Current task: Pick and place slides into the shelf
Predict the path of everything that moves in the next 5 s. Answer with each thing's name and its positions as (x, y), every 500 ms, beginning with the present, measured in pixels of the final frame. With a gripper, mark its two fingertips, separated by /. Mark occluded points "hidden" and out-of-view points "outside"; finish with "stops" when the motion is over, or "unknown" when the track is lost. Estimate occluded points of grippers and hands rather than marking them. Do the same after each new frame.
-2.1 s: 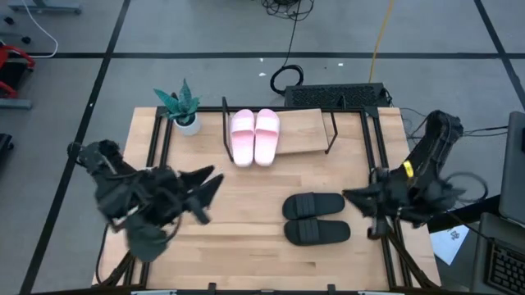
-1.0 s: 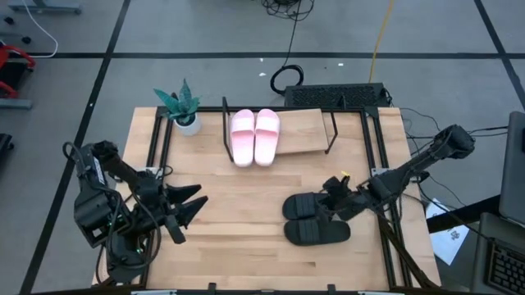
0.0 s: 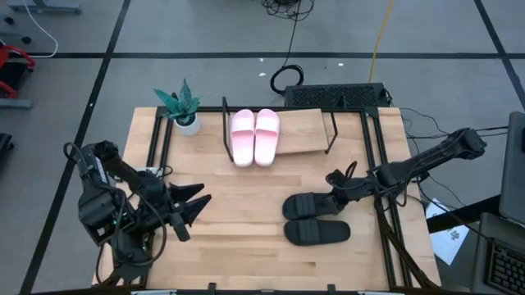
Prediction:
black slide sandal: (313, 205) (313, 205) (313, 205) (313, 202) (313, 185) (332, 131) (314, 118) (308, 117) (315, 125) stops
robot's left gripper: (204, 185)/(211, 195) (207, 184)/(214, 193) (207, 186)/(214, 195) (207, 187)/(215, 196) (207, 187)/(215, 197) (205, 171)/(214, 181) (187, 135)/(197, 142) (180, 129)/(190, 138) (181, 129)/(190, 139) (181, 129)/(190, 138) (181, 126)/(191, 135)
robot's right gripper: (317, 204)/(320, 201) (310, 205)/(313, 201) (305, 206)/(308, 202) (302, 204)/(302, 203) (305, 186)/(305, 186) (334, 123)/(334, 123) (313, 105)/(313, 105) (305, 101)/(305, 101) (311, 109)/(311, 109) stops

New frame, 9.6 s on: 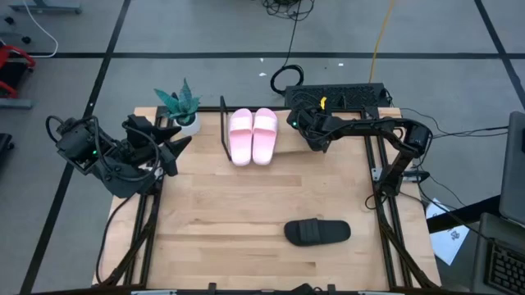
robot's left gripper: (182, 128)/(192, 137) (182, 128)/(192, 137) (182, 128)/(192, 137) (182, 128)/(192, 137) (182, 128)/(193, 137) (183, 128)/(193, 137) (183, 130)/(193, 139) (188, 135)/(198, 145) stops

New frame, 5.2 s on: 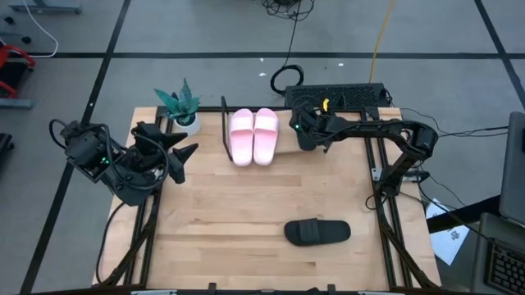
robot's left gripper: (188, 134)/(199, 144) (188, 134)/(199, 144) (188, 135)/(199, 144) (189, 135)/(199, 144) (189, 135)/(199, 144) (192, 140)/(203, 150) (213, 140)/(226, 149) (281, 137)/(292, 145) (297, 130)/(308, 135) (294, 113)/(305, 119) (298, 115)/(306, 125)
robot's right gripper: (308, 114)/(309, 117) (308, 118)/(309, 118) (308, 118)/(309, 118) (309, 117)/(309, 117) (304, 114)/(304, 114) (280, 101)/(281, 102) (288, 99)/(287, 99) (404, 118)/(403, 117) (409, 132)/(407, 131) (399, 130)/(397, 129) (391, 127)/(390, 126)

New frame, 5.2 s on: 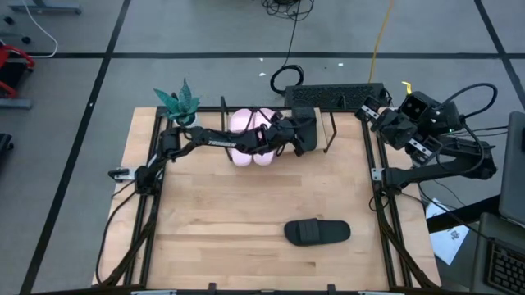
robot's left gripper: (300, 122)/(307, 132) (296, 123)/(305, 131) (299, 135)/(308, 142) (301, 146)/(310, 154) (307, 150)/(315, 160) (251, 154)/(260, 165) (243, 158)/(252, 169) (239, 159)/(250, 168) (240, 164)/(251, 174) stops
robot's right gripper: (386, 128)/(385, 127) (385, 129)/(383, 128) (385, 131)/(383, 130) (385, 132)/(384, 131) (360, 150)/(359, 149) (343, 207)/(343, 206) (336, 236)/(336, 235) (338, 244)/(337, 244) (319, 223)/(319, 223) (319, 222)/(319, 220) (318, 218)/(316, 211)

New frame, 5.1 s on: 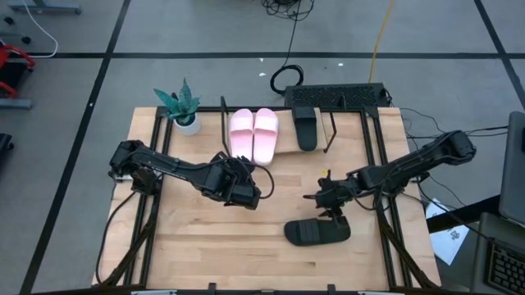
black slide sandal: (317, 232) (317, 233) (315, 234) (310, 233) (310, 233) (309, 233) (307, 232) (305, 232) stops
robot's right gripper: (318, 217)/(316, 210) (317, 221)/(314, 214) (318, 226)/(314, 220) (310, 226)/(307, 219) (311, 225)/(307, 218) (308, 223)/(305, 217) (307, 226)/(303, 220) (302, 228)/(298, 221) (303, 229)/(298, 223) (304, 230)/(299, 224) (307, 230)/(303, 225)

